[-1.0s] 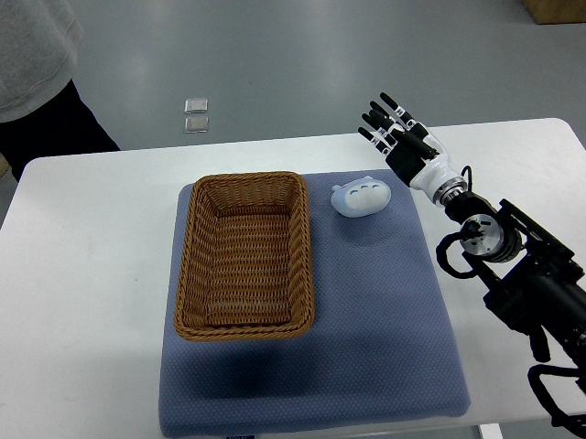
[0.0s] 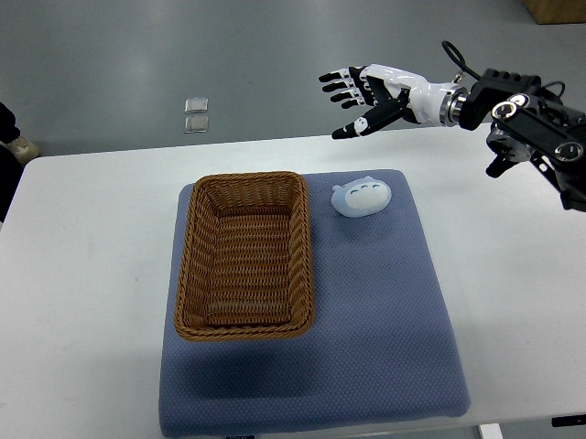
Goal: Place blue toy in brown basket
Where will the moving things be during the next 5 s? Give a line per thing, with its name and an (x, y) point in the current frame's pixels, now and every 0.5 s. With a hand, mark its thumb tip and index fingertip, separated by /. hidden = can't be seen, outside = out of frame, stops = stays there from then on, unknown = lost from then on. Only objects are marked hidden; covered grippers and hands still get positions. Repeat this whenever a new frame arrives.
light blue plush toy: (361, 198) (361, 198) (361, 198) (367, 198) (368, 193) (270, 190) (233, 217) (244, 243) (247, 248) (236, 251) (240, 253)
black and white robot hand: (334, 135)/(320, 79) (369, 189)/(333, 149) (364, 215)/(328, 175) (371, 218)/(343, 185) (365, 203)/(349, 175) (268, 199)/(248, 167) (230, 227)/(211, 195) (240, 254)/(223, 222) (247, 263)/(224, 227) (248, 230)/(224, 194) (272, 127)/(267, 84)

